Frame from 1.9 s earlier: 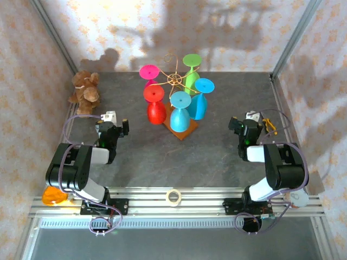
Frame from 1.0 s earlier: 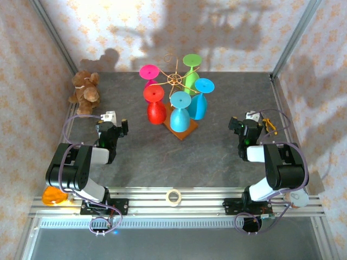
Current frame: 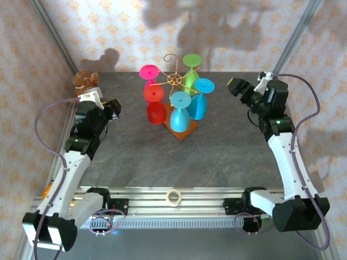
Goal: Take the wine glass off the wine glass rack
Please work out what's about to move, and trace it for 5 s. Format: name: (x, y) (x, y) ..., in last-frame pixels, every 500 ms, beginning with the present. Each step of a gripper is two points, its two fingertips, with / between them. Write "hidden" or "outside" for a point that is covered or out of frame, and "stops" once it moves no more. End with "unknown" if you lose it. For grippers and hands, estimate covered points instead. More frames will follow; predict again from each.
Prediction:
blue plastic wine glass: (200, 100) (200, 100) (200, 100) (200, 100) (200, 99) (200, 98) (199, 100) (198, 101) (197, 99) (196, 96) (195, 94)
robot's left gripper: (108, 102)/(116, 100) (113, 106)/(121, 104) (113, 107)/(120, 105) (110, 107)/(118, 105) (109, 107)/(117, 105) (109, 107)/(117, 105) (109, 107)/(117, 105) (108, 107)/(116, 105) (108, 107)/(116, 105) (115, 108)/(122, 107) (117, 110)/(124, 109)
robot's right gripper: (231, 82)/(242, 89) (216, 81)/(219, 88) (212, 82)/(214, 88) (211, 83)/(212, 87) (211, 84)/(211, 85) (210, 83)/(210, 83) (208, 86)/(208, 87) (208, 88)/(208, 88) (208, 85)/(208, 85) (206, 83)/(206, 83) (204, 80)/(204, 80)

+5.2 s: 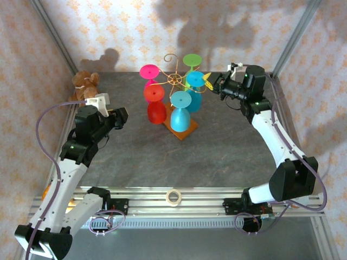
blue plastic wine glass: (194, 93) (197, 88) (211, 90) (225, 111) (218, 134) (199, 153) (180, 154) (162, 154) (157, 148) (154, 147) (154, 144)
robot's left gripper: (117, 110)/(125, 109) (117, 110)/(124, 109) (116, 114)/(124, 112) (122, 128)/(129, 127) (119, 148)/(126, 145) (124, 151)/(131, 148) (129, 157)/(136, 152) (134, 163)/(141, 156) (135, 169)/(142, 161) (138, 167)/(143, 160) (139, 165)/(144, 159)
robot's right gripper: (204, 78)/(204, 78) (207, 74)/(207, 74) (223, 76)/(223, 77) (233, 95)/(233, 95) (219, 128)/(220, 128) (193, 153)/(193, 153) (165, 164)/(165, 164) (148, 171)/(148, 171) (145, 166)/(145, 166) (141, 165)/(141, 164) (140, 164)/(140, 164)

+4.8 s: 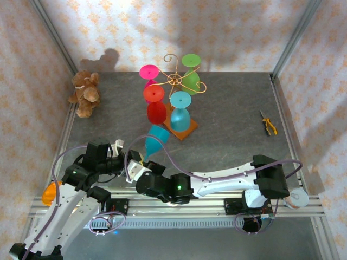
blue plastic wine glass: (153, 145) (155, 142) (160, 141) (162, 144) (161, 141) (155, 142) (155, 142) (155, 142) (160, 147) (174, 156) (195, 149)
robot's left gripper: (139, 165)/(144, 159) (142, 161)/(144, 158) (146, 157)/(146, 157) (146, 157)/(146, 157) (146, 153)/(146, 153) (145, 150)/(145, 150) (144, 150)/(144, 150) (144, 150)/(144, 150) (140, 151)/(142, 147) (130, 152)/(136, 148) (132, 148)/(139, 144)
robot's right gripper: (140, 164)/(140, 164) (140, 163)/(140, 163) (142, 164)/(142, 163) (134, 157)/(135, 155) (138, 156)/(147, 146) (154, 137)/(168, 129) (145, 146)/(157, 138) (149, 144)/(150, 144) (152, 146)/(153, 146) (168, 156)/(168, 156) (197, 146)/(197, 146)

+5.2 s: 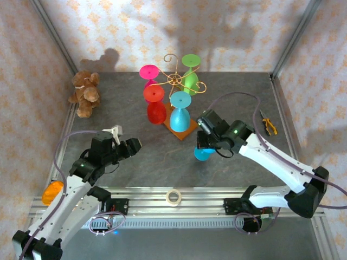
blue plastic wine glass: (205, 144) (208, 140) (207, 138) stops
robot's left gripper: (132, 146)/(140, 143) (133, 144)/(141, 141) (133, 143)/(140, 140) (132, 142)/(140, 140) (132, 142)/(139, 139) (131, 139)/(139, 136) (130, 129)/(138, 126) stops
robot's right gripper: (203, 140)/(203, 140) (204, 134)/(205, 134) (202, 132)/(202, 132) (199, 131)/(203, 131) (197, 125)/(204, 125) (202, 121)/(210, 122) (200, 113)/(212, 118) (188, 95)/(195, 100) (186, 91)/(192, 97) (185, 96)/(189, 100) (186, 96)/(188, 98)

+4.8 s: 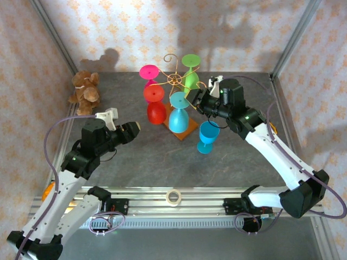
light turquoise plastic wine glass: (179, 113) (180, 113) (178, 113) (179, 113) (179, 111) (177, 111) (177, 106) (178, 103) (182, 103) (188, 103) (194, 103)
robot's right gripper: (185, 96)/(188, 99) (188, 96)/(189, 97) (187, 96)/(188, 98) (186, 97)/(186, 97) (185, 96)/(185, 96) (182, 96)/(182, 96) (182, 91)/(182, 91) (183, 87)/(183, 87) (184, 86)/(184, 86) (192, 83)/(192, 83) (199, 87)/(199, 87)

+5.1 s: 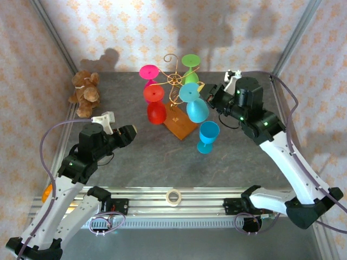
light turquoise plastic wine glass: (195, 103) (187, 121) (180, 138) (176, 142) (172, 142) (168, 142) (162, 141) (160, 140) (160, 139) (158, 136) (158, 136)
robot's left gripper: (126, 130)/(135, 128) (124, 137)/(132, 134) (120, 149)/(128, 145) (129, 164)/(136, 157) (138, 167)/(143, 159) (142, 162)/(146, 154) (143, 160)/(147, 152) (144, 157)/(146, 154) (146, 153)/(146, 153) (146, 149)/(146, 149) (145, 149)/(145, 149)
robot's right gripper: (199, 89)/(199, 89) (194, 112)/(194, 112) (174, 139)/(175, 139) (157, 163)/(157, 162) (153, 162)/(153, 162) (152, 161)/(152, 160) (147, 160)/(147, 160) (142, 159)/(142, 159) (142, 160)/(142, 159) (142, 158)/(143, 156) (139, 153)/(146, 146)

